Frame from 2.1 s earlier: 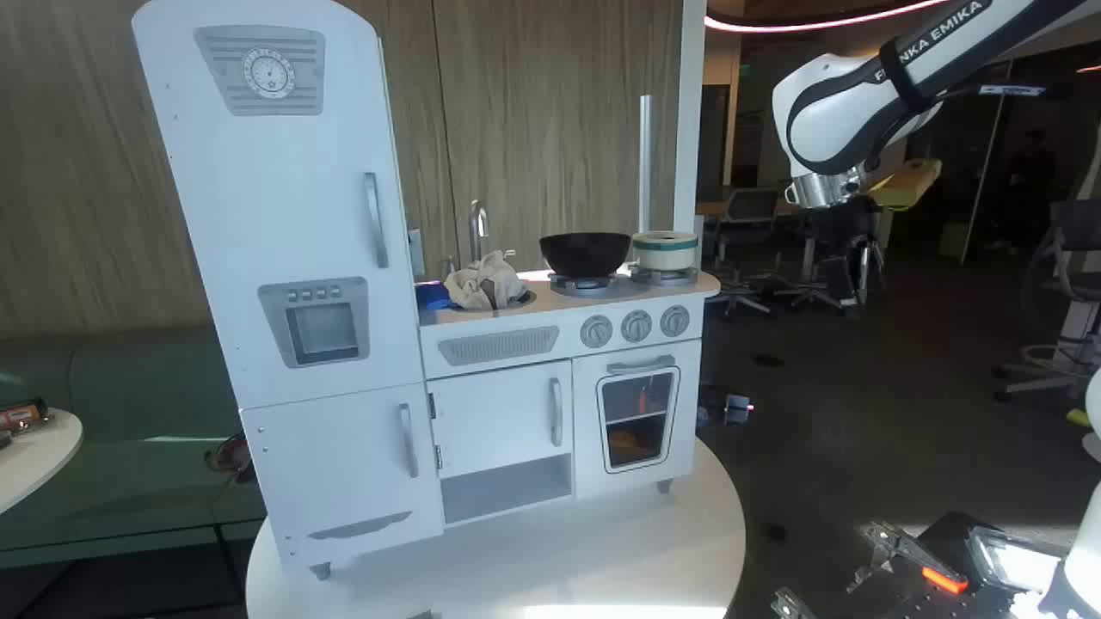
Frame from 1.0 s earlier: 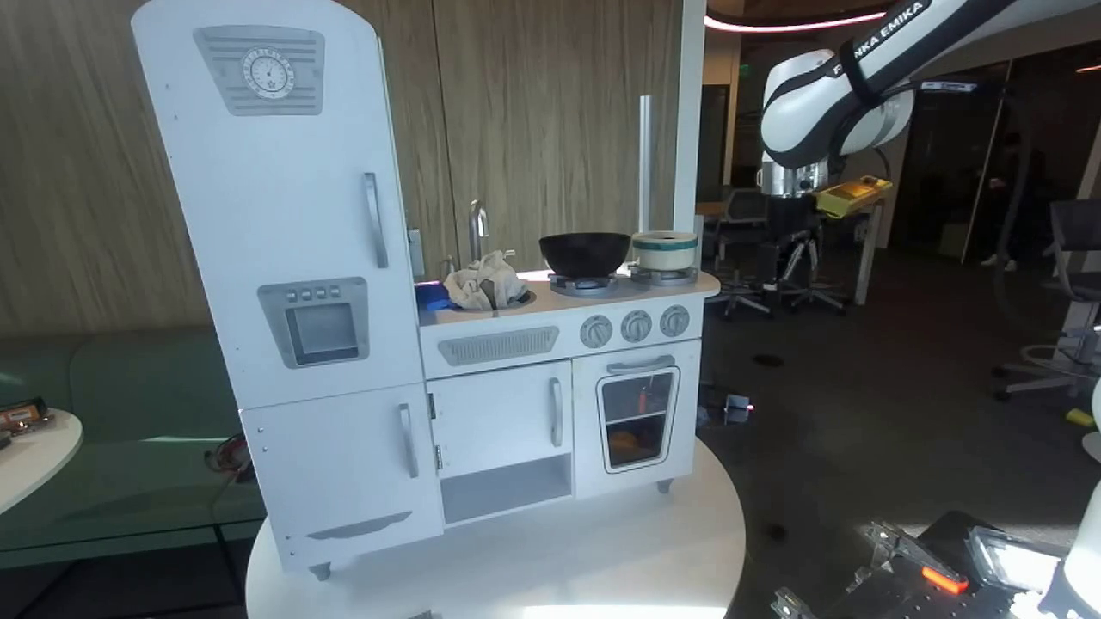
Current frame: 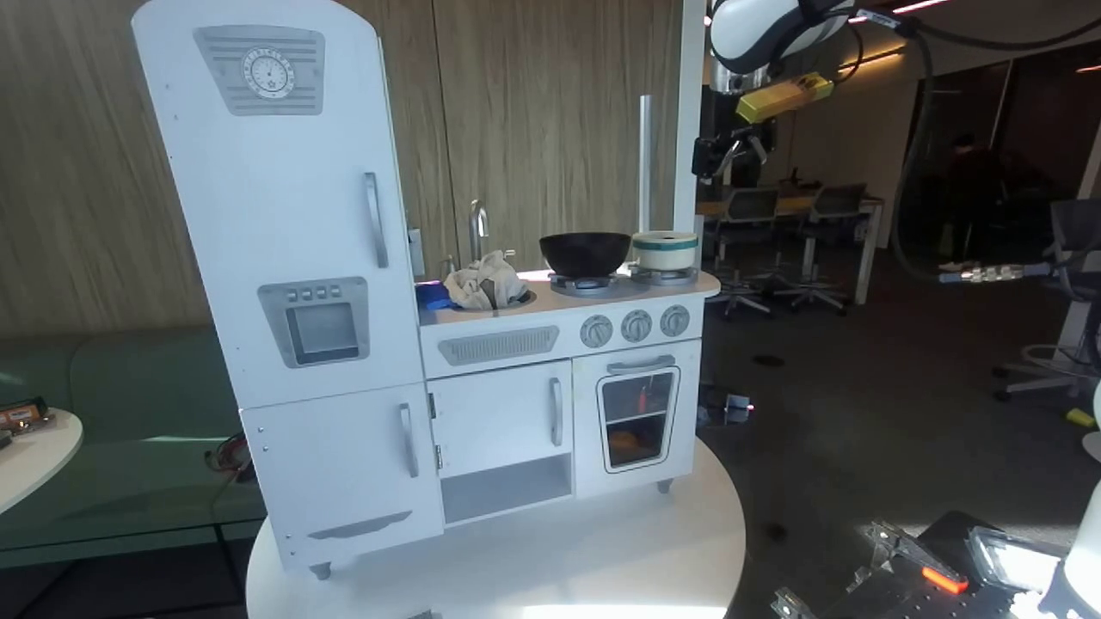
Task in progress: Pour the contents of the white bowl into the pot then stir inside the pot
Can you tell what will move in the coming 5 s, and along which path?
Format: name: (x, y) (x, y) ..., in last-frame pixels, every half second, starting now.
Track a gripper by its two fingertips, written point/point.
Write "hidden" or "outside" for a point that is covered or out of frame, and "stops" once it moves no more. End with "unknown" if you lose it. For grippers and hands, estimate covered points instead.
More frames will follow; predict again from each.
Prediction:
white bowl with teal stripe: (664, 251) (664, 251) (664, 251) (665, 251) (664, 246) (662, 233) (654, 207) (634, 180) (615, 186) (596, 190) (580, 181)
gripper: (753, 178)/(713, 194) (726, 202)/(691, 214) (720, 231)/(688, 241) (703, 250)/(681, 256) (691, 249)/(685, 251) (684, 227)/(683, 228) (682, 190)/(680, 191) (656, 153)/(655, 155) (632, 155)/(631, 157) (607, 163)/(606, 165) (587, 146)/(586, 148)

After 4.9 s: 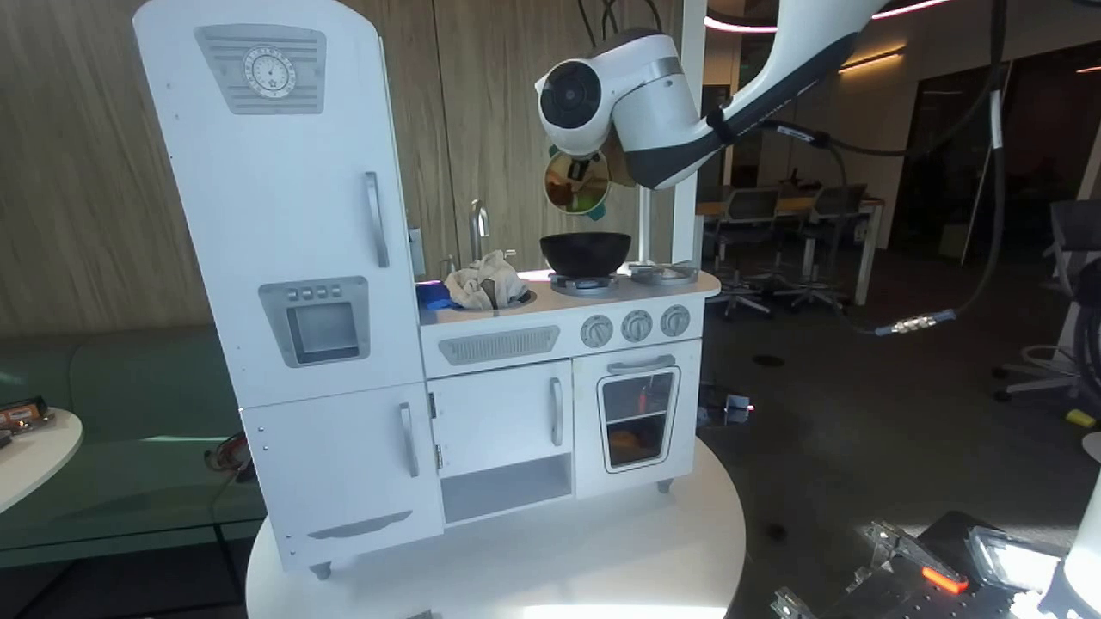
white bowl with teal stripe: (578, 181) (591, 184) (595, 196) (583, 182) (578, 173) (575, 166) (591, 152) (609, 139) (654, 135) (702, 151) (707, 192)
gripper: (587, 148)/(586, 151) (598, 145)/(597, 148) (601, 160)/(601, 163) (587, 145)/(586, 148) (588, 148)/(587, 151) (579, 125)/(579, 127) (588, 132)/(587, 135) (612, 123)/(611, 126) (682, 86)/(681, 89) (735, 131)/(734, 133) (736, 182)/(734, 184)

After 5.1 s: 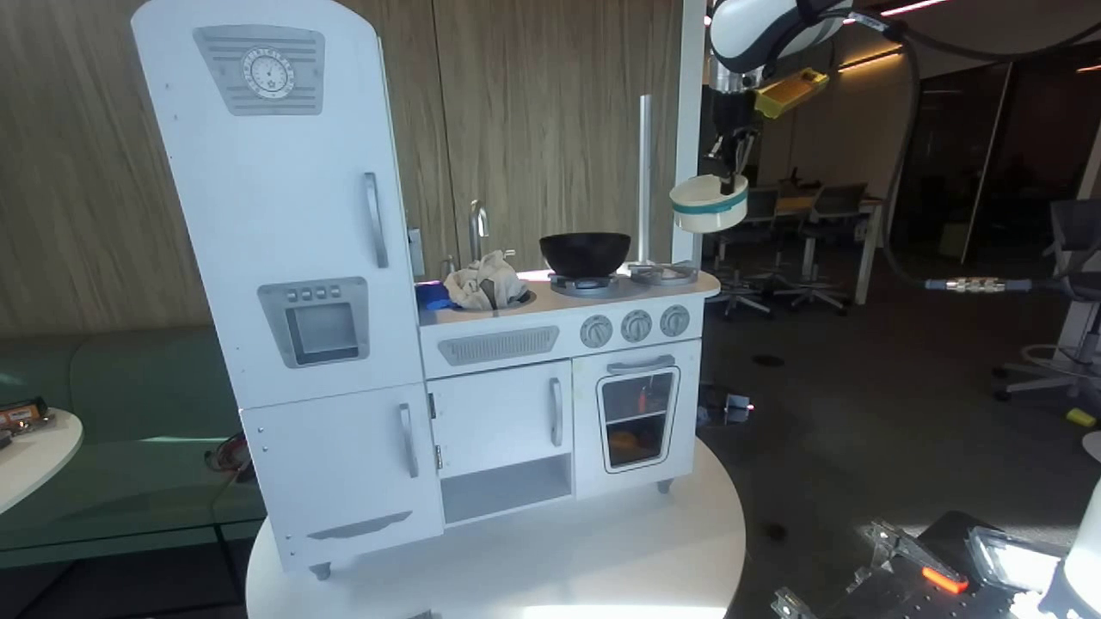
white bowl with teal stripe: (709, 203) (689, 217) (673, 237) (663, 245) stops
gripper: (731, 191)/(729, 192) (712, 206)/(710, 207) (694, 229)/(692, 230) (682, 239)/(679, 240) (682, 225)/(666, 235) (671, 182)/(654, 208) (611, 214)/(610, 243) (560, 241)/(577, 270) (501, 253)/(527, 280) (491, 258)/(515, 284) (485, 275)/(508, 300)

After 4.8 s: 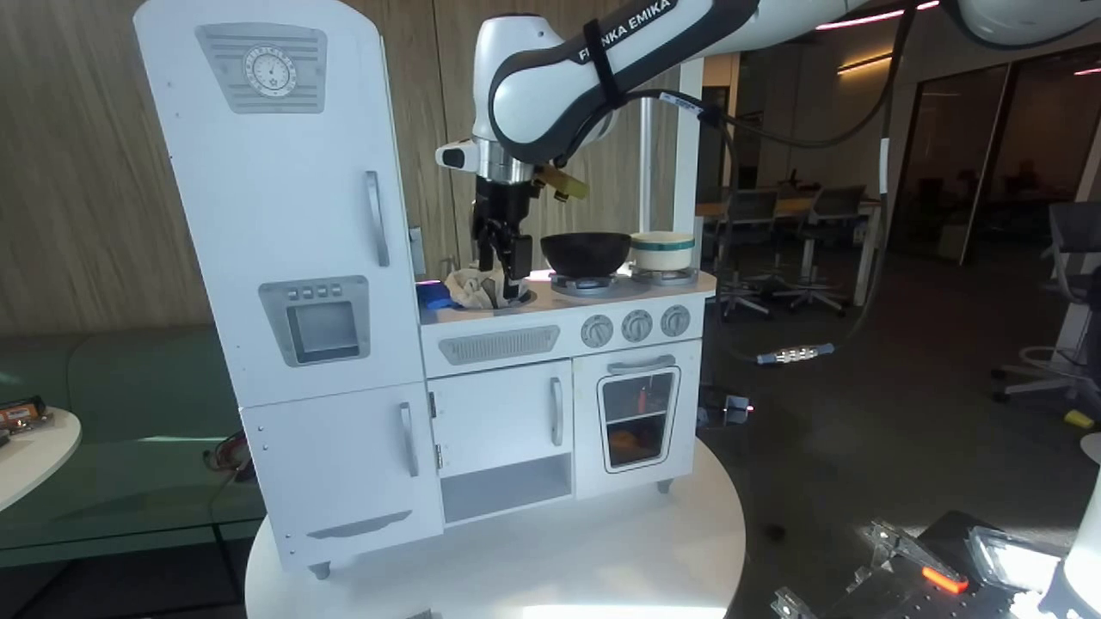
metal spoon: (490, 296) (490, 296) (490, 296) (494, 243) (497, 189) (556, 123) (589, 171) (589, 220) (583, 237) (582, 231) (590, 244)
gripper: (487, 270)/(511, 295) (485, 282)/(498, 300) (486, 286)/(488, 289) (484, 283)/(486, 285) (485, 174)/(486, 176) (561, 86)/(560, 88) (596, 136)/(595, 138) (589, 195)/(588, 196) (581, 214)/(580, 215) (579, 204)/(578, 205) (591, 217)/(590, 218)

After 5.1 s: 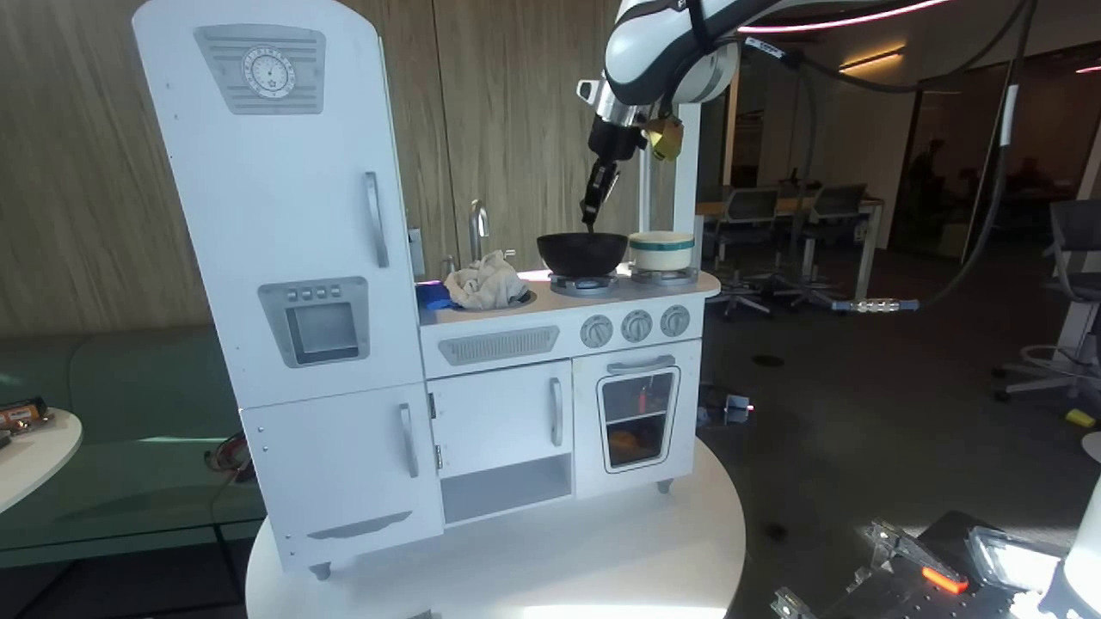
metal spoon: (592, 246) (571, 232) (571, 234) (573, 233) (575, 218) (591, 205) (617, 235) (606, 243) (589, 247) (576, 245) (571, 233)
gripper: (590, 220)/(589, 222) (569, 203)/(568, 204) (571, 207)/(570, 209) (577, 209)/(576, 211) (566, 186)/(566, 188) (592, 175)/(591, 177) (618, 214)/(617, 216) (605, 219)/(605, 221) (586, 225)/(586, 227) (572, 225)/(572, 227) (570, 207)/(570, 210)

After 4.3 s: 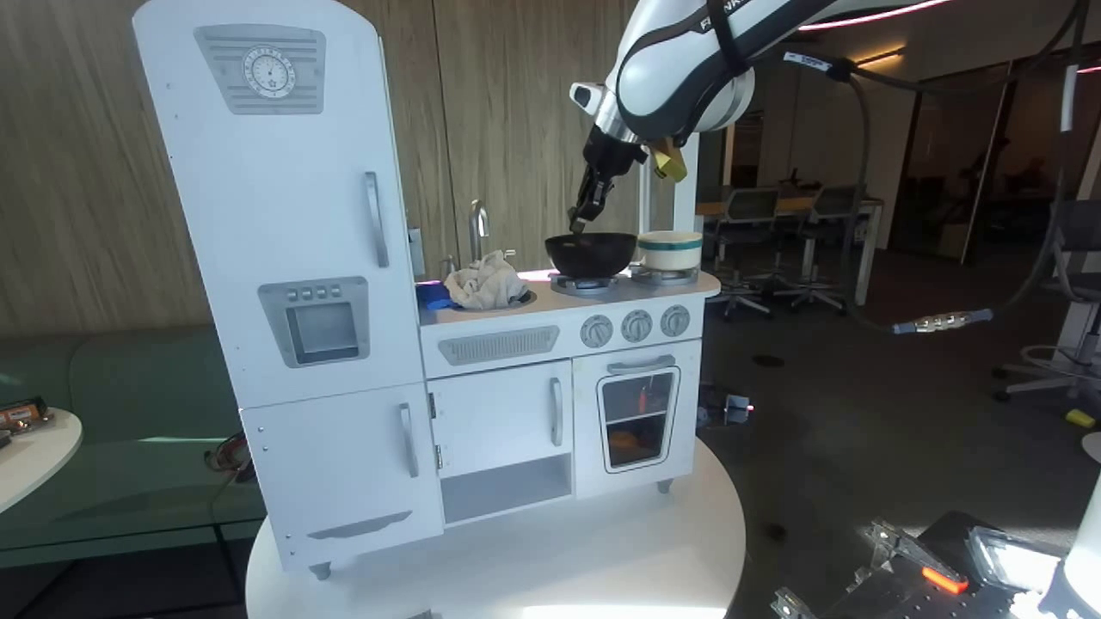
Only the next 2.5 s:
metal spoon: (578, 249) (573, 237) (568, 225) (561, 220) (542, 242) (523, 265)
gripper: (576, 228)/(576, 230) (568, 213)/(568, 216) (577, 198)/(577, 201) (554, 193)/(554, 196) (526, 202)/(526, 206) (518, 237)/(519, 240)

